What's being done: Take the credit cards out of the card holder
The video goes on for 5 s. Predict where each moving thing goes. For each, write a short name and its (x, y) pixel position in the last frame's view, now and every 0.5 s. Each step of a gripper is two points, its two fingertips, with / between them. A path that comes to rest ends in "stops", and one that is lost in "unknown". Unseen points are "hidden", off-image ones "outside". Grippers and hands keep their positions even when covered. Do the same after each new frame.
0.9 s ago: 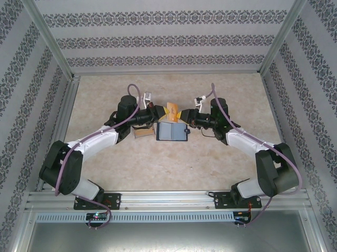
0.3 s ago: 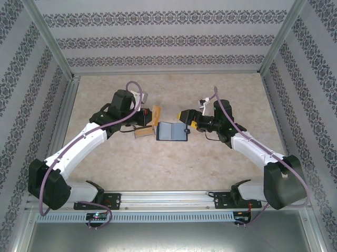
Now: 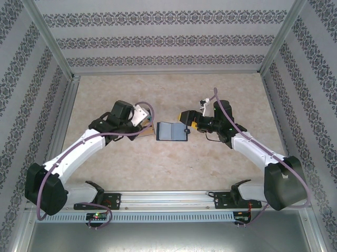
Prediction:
robot's left gripper: (142, 127)/(142, 127) (142, 128)/(142, 128) (145, 130)/(145, 130) (146, 128)/(146, 131) (143, 121)/(145, 127) (131, 106)/(148, 115) (146, 123)/(160, 121) (162, 130)/(176, 127) (169, 128)/(183, 127) (168, 127)/(182, 125) (173, 138)/(188, 137)
robot's right gripper: (178, 117)/(187, 121) (178, 117)/(187, 122) (178, 118)/(187, 123) (177, 119)/(186, 124) (177, 118)/(186, 123) (171, 127)/(184, 130) (178, 127)/(193, 131) (189, 128)/(204, 133) (190, 129)/(205, 134) stops

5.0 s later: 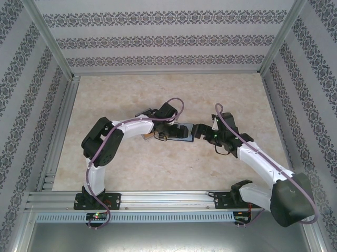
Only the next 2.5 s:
robot's left gripper: (173, 138)/(188, 137) (179, 138)/(193, 137) (141, 112)/(160, 110) (85, 131)/(104, 124) (91, 128)/(108, 123) (102, 120)/(119, 120)
robot's right gripper: (193, 129)/(207, 135) (195, 131)/(209, 136) (198, 128)/(214, 132) (214, 121)/(234, 121) (216, 112)/(235, 112) (218, 113)/(236, 113)

